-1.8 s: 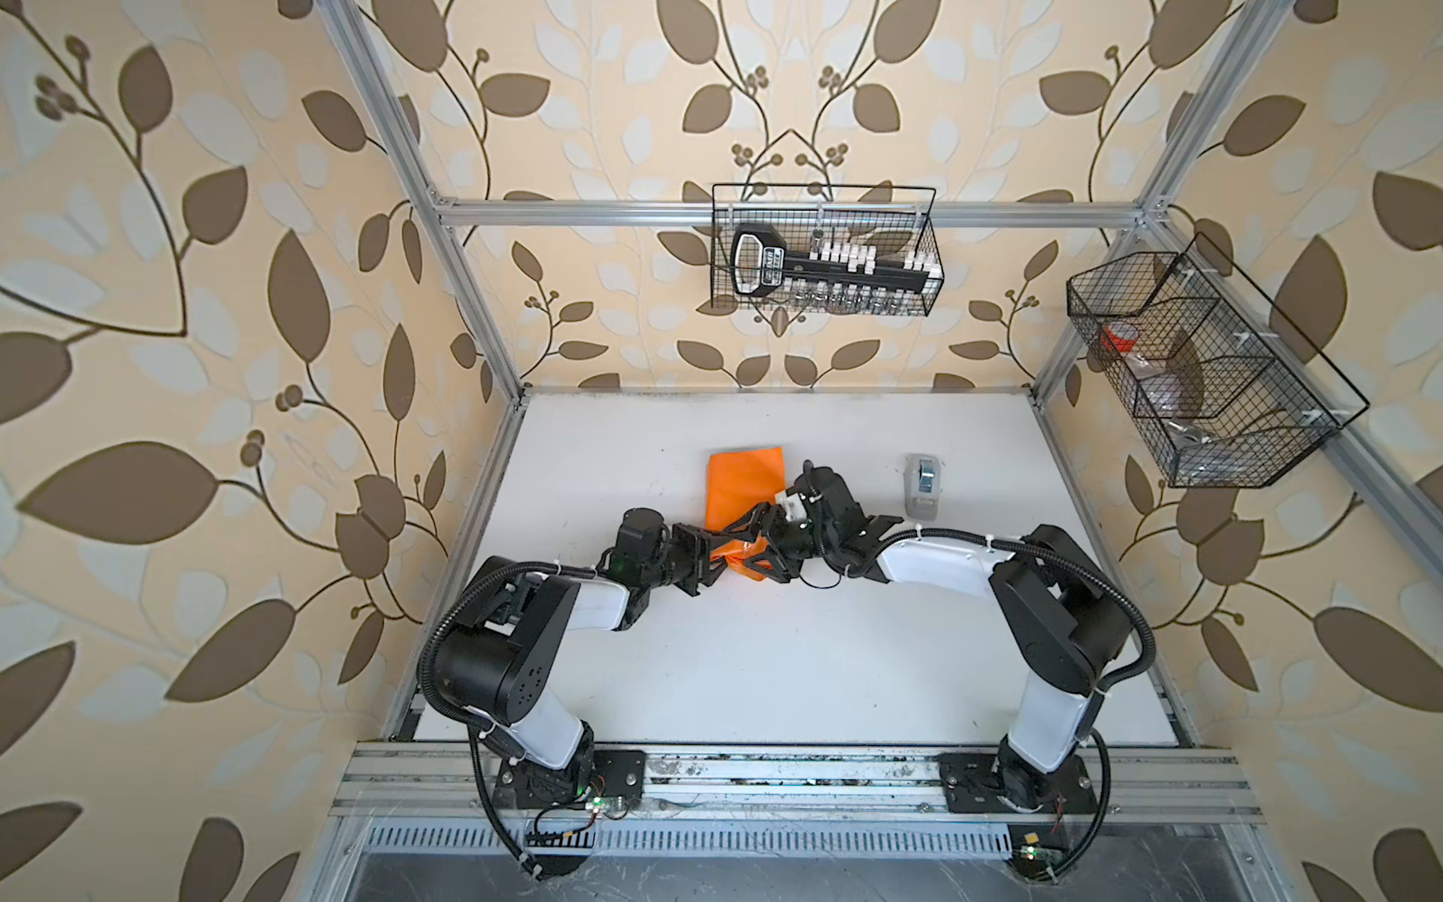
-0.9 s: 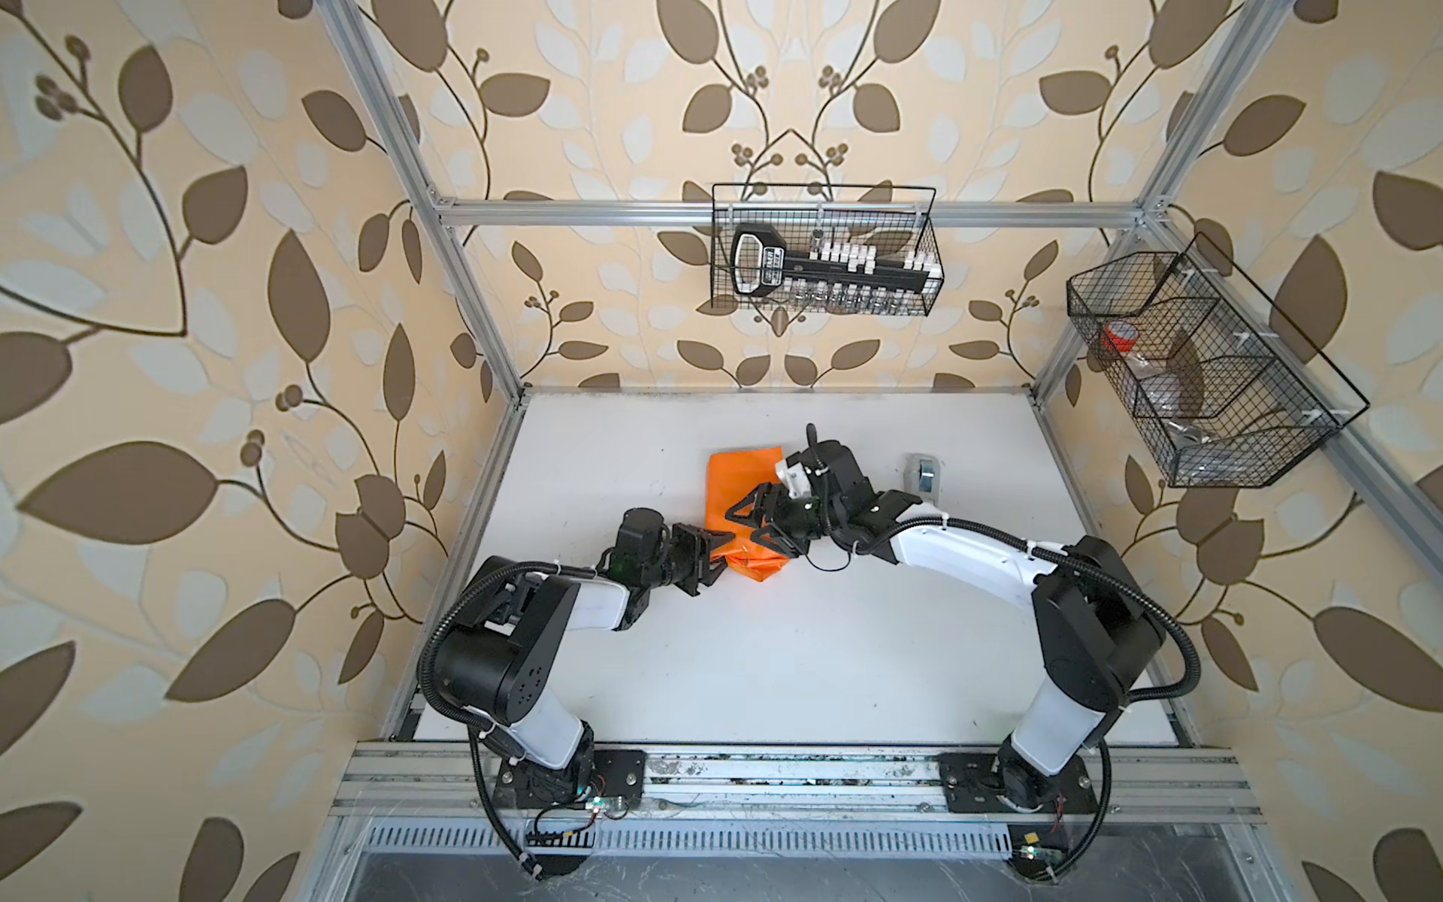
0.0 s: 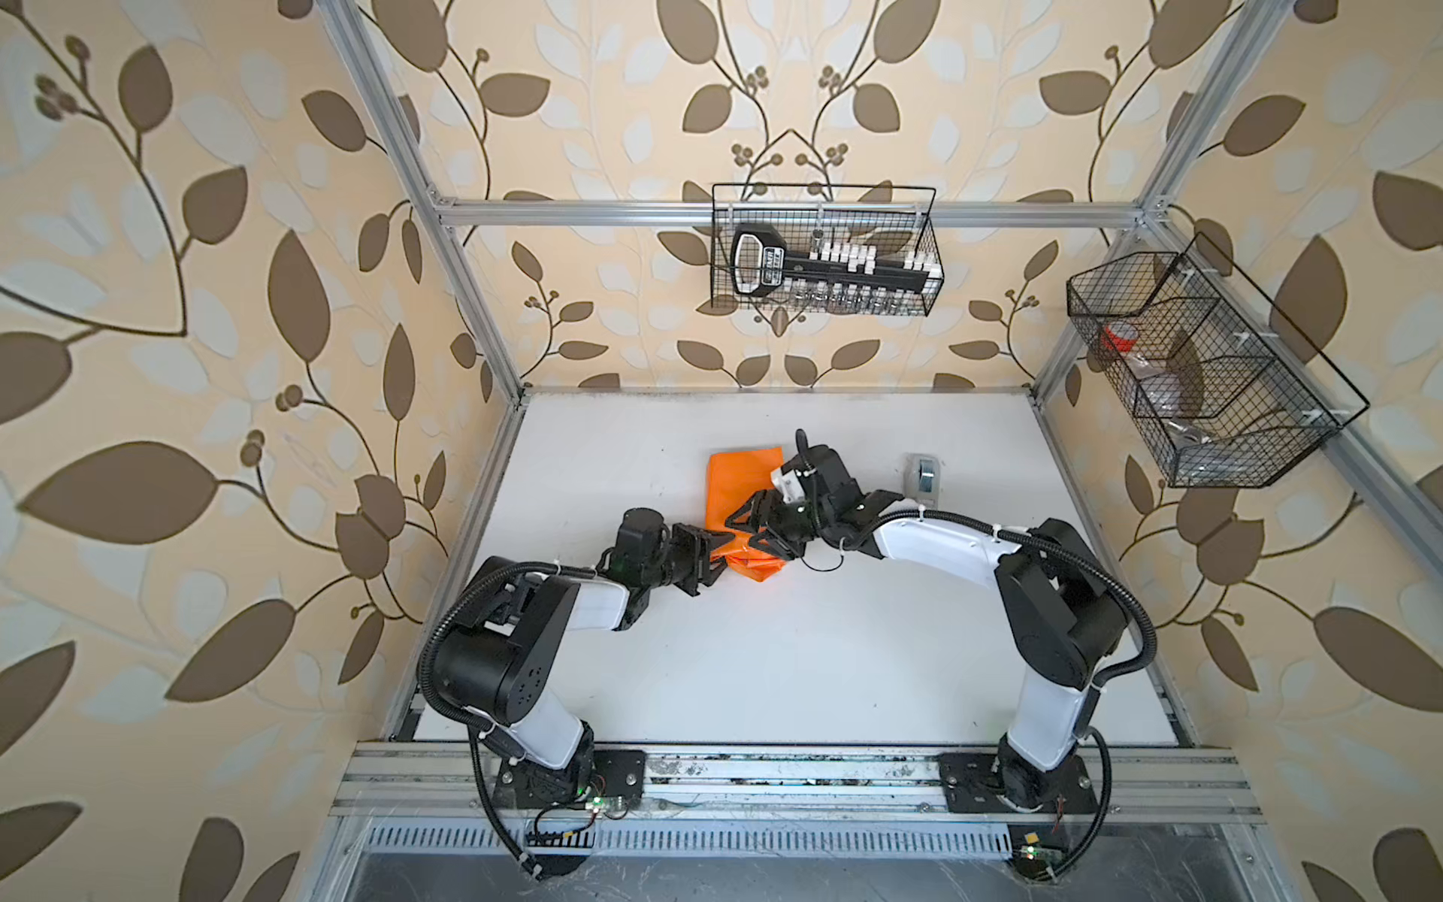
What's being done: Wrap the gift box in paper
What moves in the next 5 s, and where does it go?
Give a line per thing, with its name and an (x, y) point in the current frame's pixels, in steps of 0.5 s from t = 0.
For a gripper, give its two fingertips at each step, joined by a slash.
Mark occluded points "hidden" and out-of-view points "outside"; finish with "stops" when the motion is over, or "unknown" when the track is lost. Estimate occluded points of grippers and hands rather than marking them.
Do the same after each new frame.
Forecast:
right gripper: (724, 523)/(749, 543) (726, 523)/(751, 543) (719, 523)/(744, 541) (726, 527)/(750, 544) (753, 512)/(774, 528) (766, 543)/(780, 571) (756, 568)/(767, 602) (750, 569)/(763, 604) (754, 561)/(766, 591) (763, 552)/(768, 572) (761, 550)/(765, 566)

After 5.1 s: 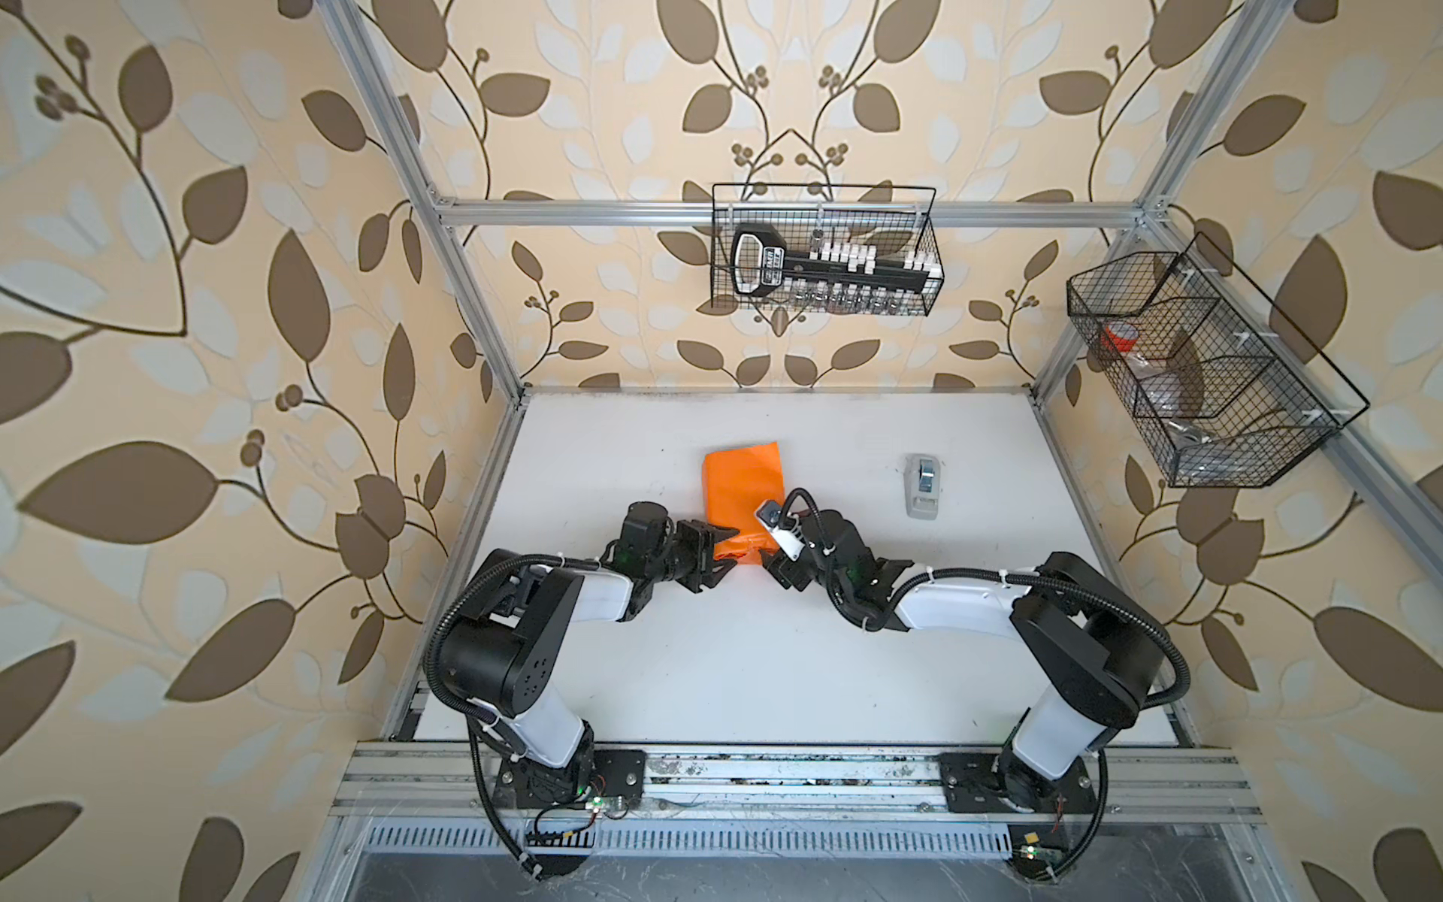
right gripper: (760, 550)/(764, 566) (761, 550)/(765, 566) (764, 548)/(769, 563) (764, 546)/(773, 562) (761, 546)/(770, 558) (758, 542)/(767, 555) (761, 535)/(770, 550) (770, 513)/(779, 532) (757, 530)/(766, 541) (765, 541)/(773, 551) (769, 544)/(774, 553)

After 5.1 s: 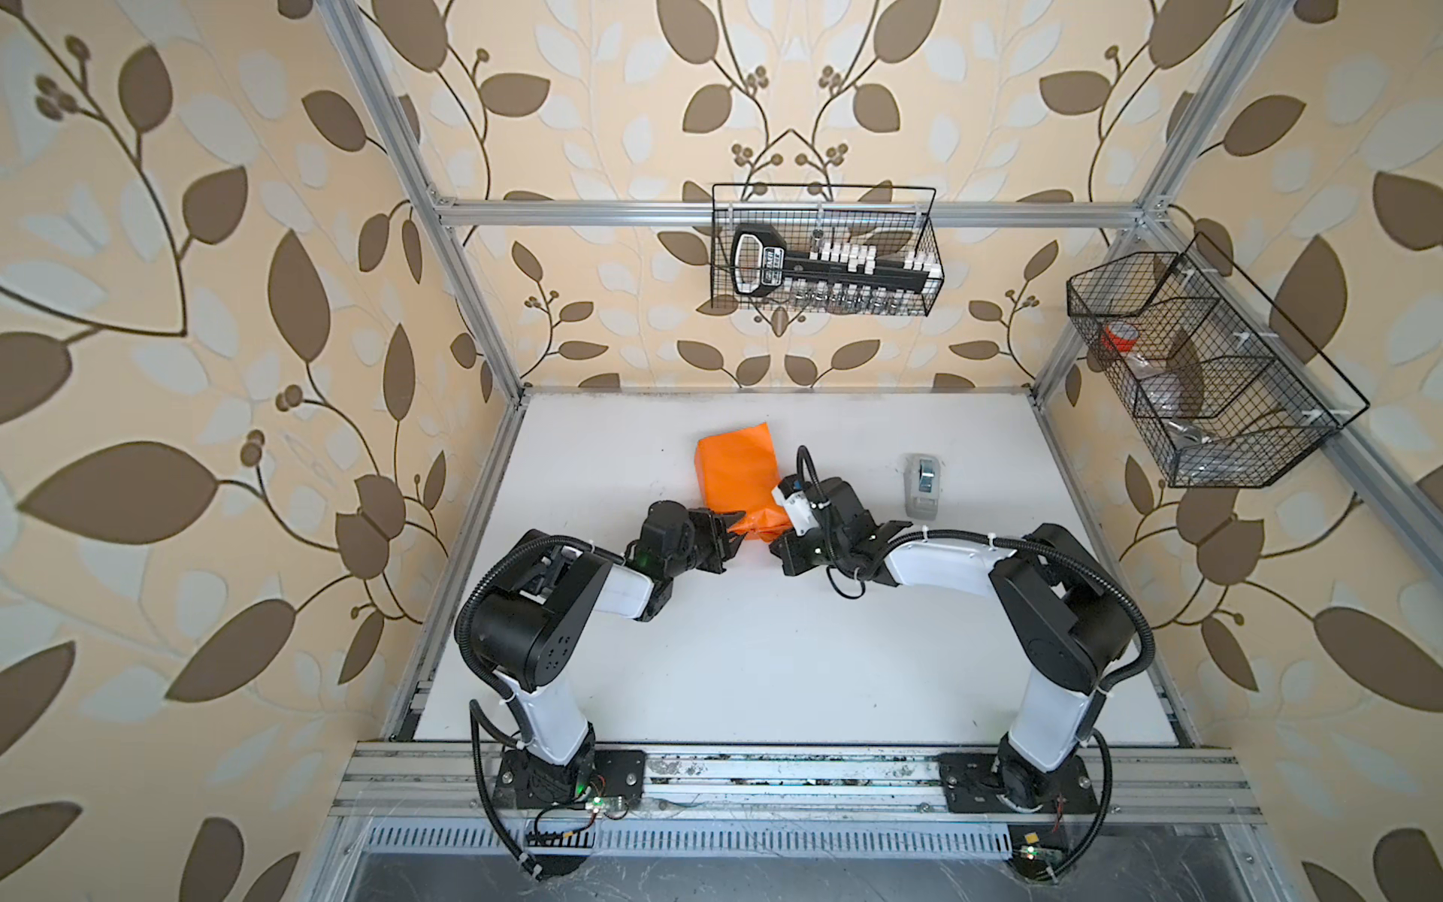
right gripper: (769, 543)/(773, 552) (762, 525)/(769, 534) (755, 525)/(762, 532) (755, 502)/(762, 513) (746, 520)/(753, 527) (747, 526)/(753, 533) (750, 518)/(755, 527) (758, 513)/(764, 522) (755, 525)/(762, 533) (749, 541)/(755, 548) (742, 519)/(749, 525)

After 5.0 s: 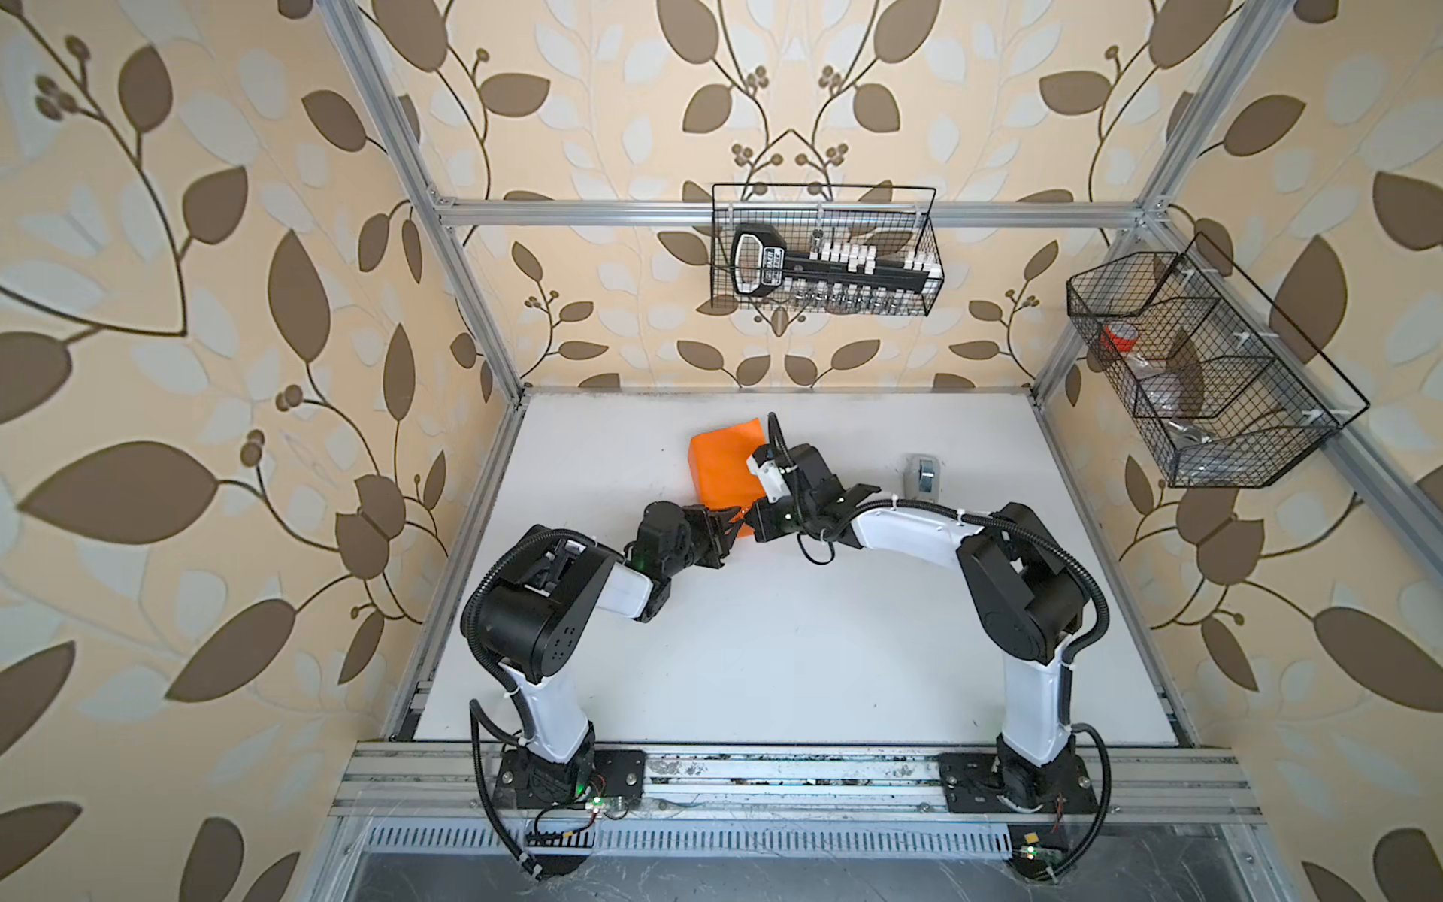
gift box in orange wrapping paper: (733, 478) (737, 480) (737, 480) (737, 480) (737, 480) (741, 489) (761, 529) (777, 545) (782, 551) (775, 552) (763, 555)
left gripper: (742, 510)/(742, 525) (740, 510)/(744, 534) (724, 467)/(713, 523) (710, 426)/(683, 456) (708, 420)/(681, 455) (737, 433)/(694, 474) (750, 486)/(703, 529) (769, 524)/(715, 560) (772, 549)/(718, 569) (759, 551)/(707, 562) (750, 555)/(702, 558)
right gripper: (742, 519)/(749, 525) (785, 528)/(791, 537) (800, 492)/(805, 498) (803, 505)/(807, 512) (809, 563)/(813, 570) (792, 556)/(796, 565) (818, 544)/(821, 553) (841, 549)/(845, 558) (846, 546)/(851, 558) (836, 543)/(840, 556) (823, 547)/(828, 560)

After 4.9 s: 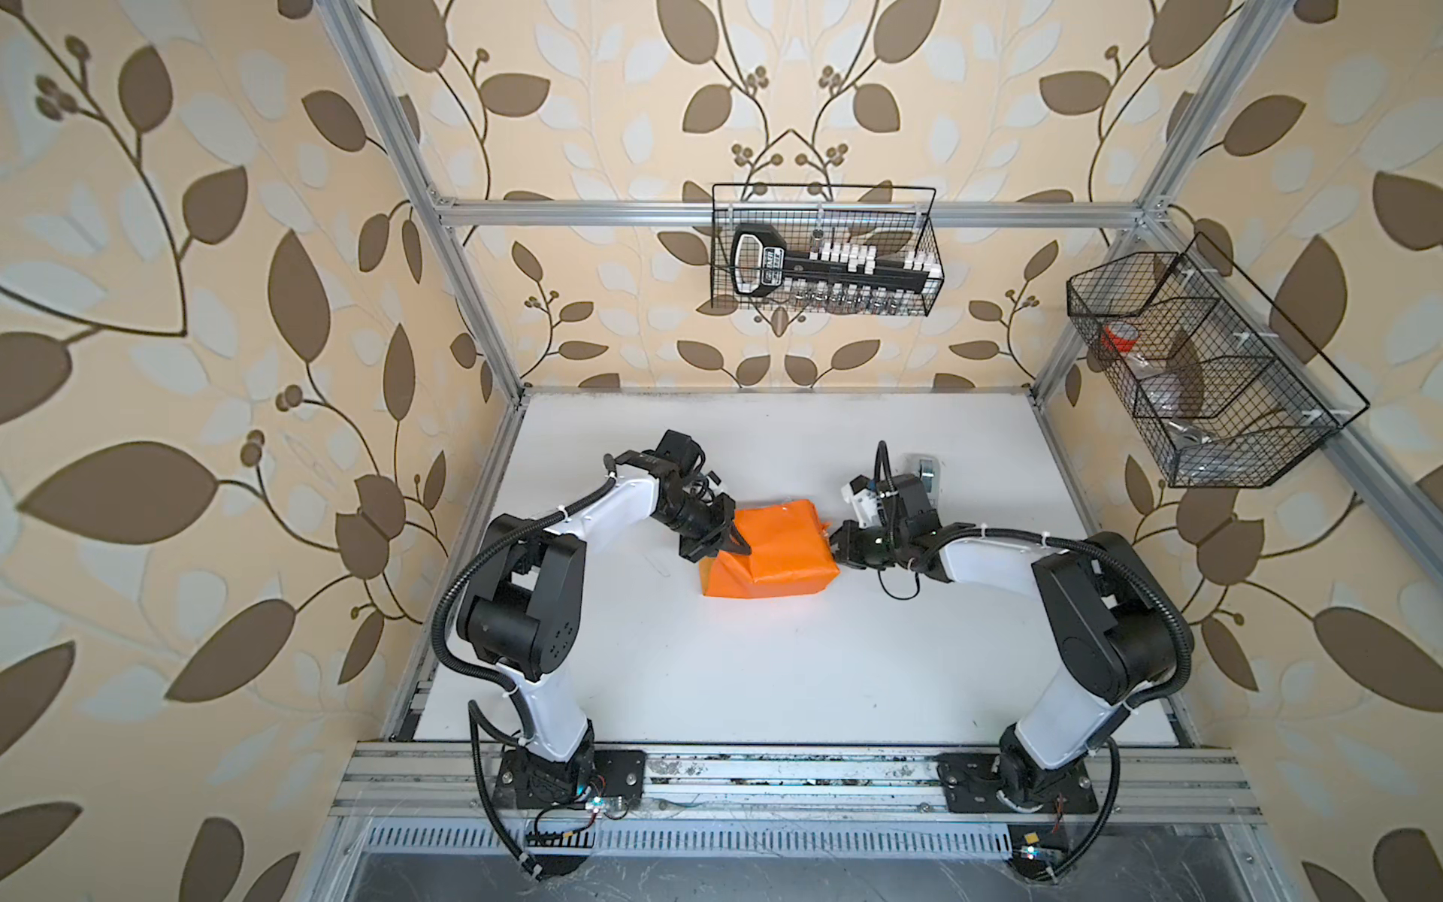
gift box in orange wrapping paper: (769, 552) (741, 565) (720, 566) (715, 557) (715, 552) (706, 550) (725, 557) (738, 562) stops
left gripper: (749, 552)/(699, 557) (756, 564)/(713, 560) (772, 543)/(723, 537) (755, 480)/(717, 489) (649, 552)/(609, 595) (667, 505)/(654, 543) (737, 502)/(702, 521) (794, 517)/(746, 516) (775, 470)/(727, 488) (705, 525)/(681, 554) (707, 572)/(689, 601)
right gripper: (827, 541)/(832, 555) (806, 571)/(811, 580) (797, 573)/(803, 581) (794, 561)/(798, 571) (742, 602)/(746, 611) (726, 609)/(733, 618) (758, 614)/(765, 623) (810, 602)/(821, 619) (855, 558)/(872, 594) (816, 558)/(839, 554) (779, 573)/(804, 547)

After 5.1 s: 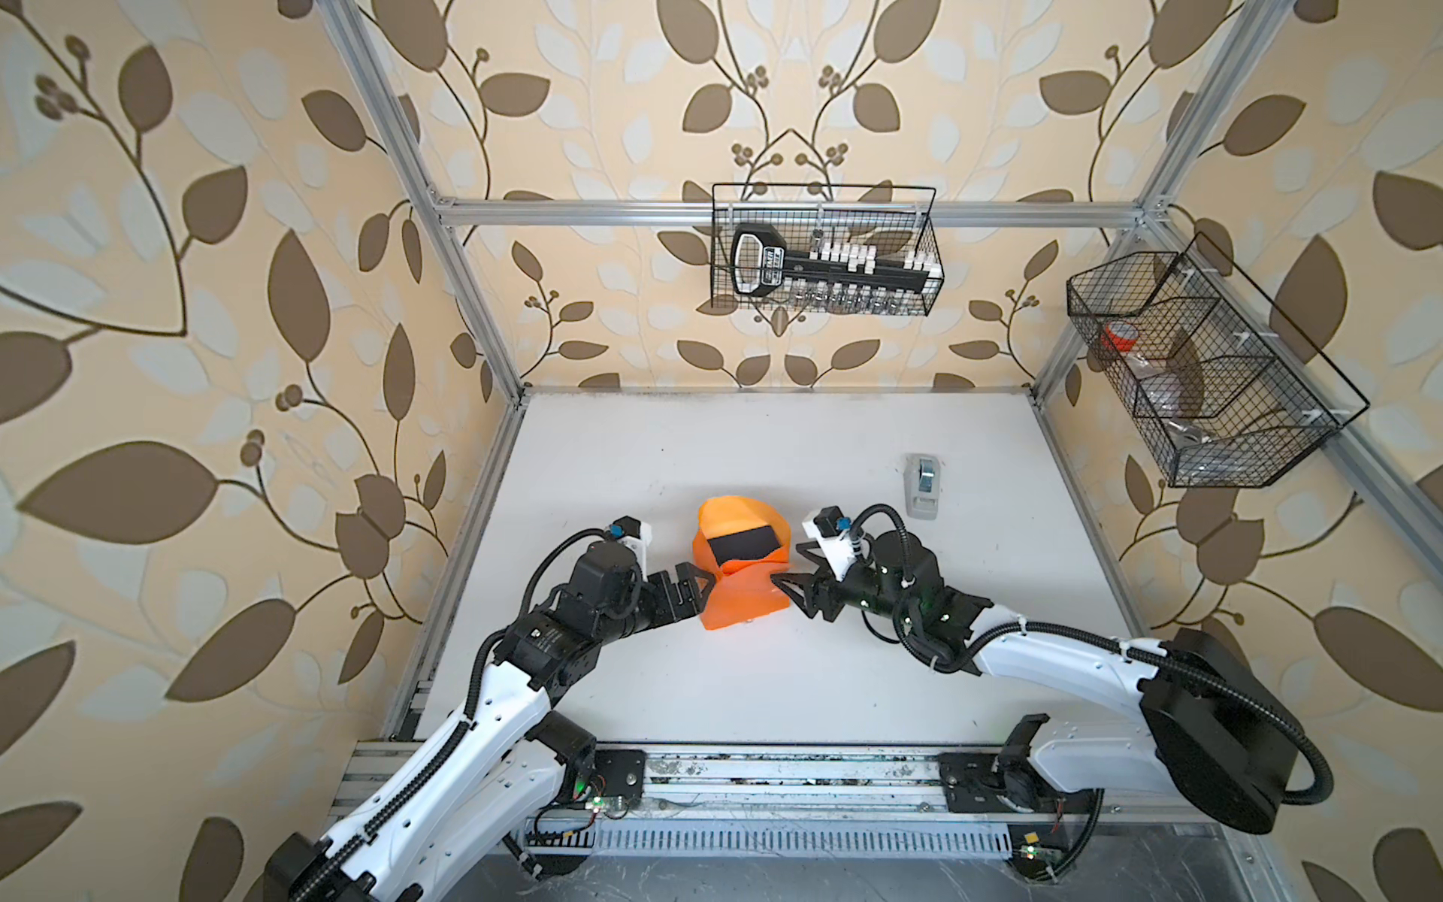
gift box in orange wrapping paper: (742, 564) (742, 559) (745, 559) (746, 559) (747, 560) (762, 559) (781, 555) stops
left gripper: (715, 580)/(697, 609) (724, 577)/(710, 613) (729, 587)/(715, 625) (746, 604)/(734, 643) (739, 595)/(730, 637) (735, 587)/(728, 630) (737, 587)/(728, 629) (747, 603)/(731, 643) (761, 594)/(745, 634) (779, 570)/(764, 610) (777, 550)/(769, 588)
right gripper: (771, 577)/(796, 548) (751, 557)/(785, 530) (764, 544)/(798, 525) (784, 513)/(810, 498) (772, 506)/(793, 507) (787, 513)/(798, 534) (817, 527)/(828, 552) (857, 544)/(877, 579) (839, 576)/(866, 572) (811, 559)/(843, 535) (797, 535)/(827, 516)

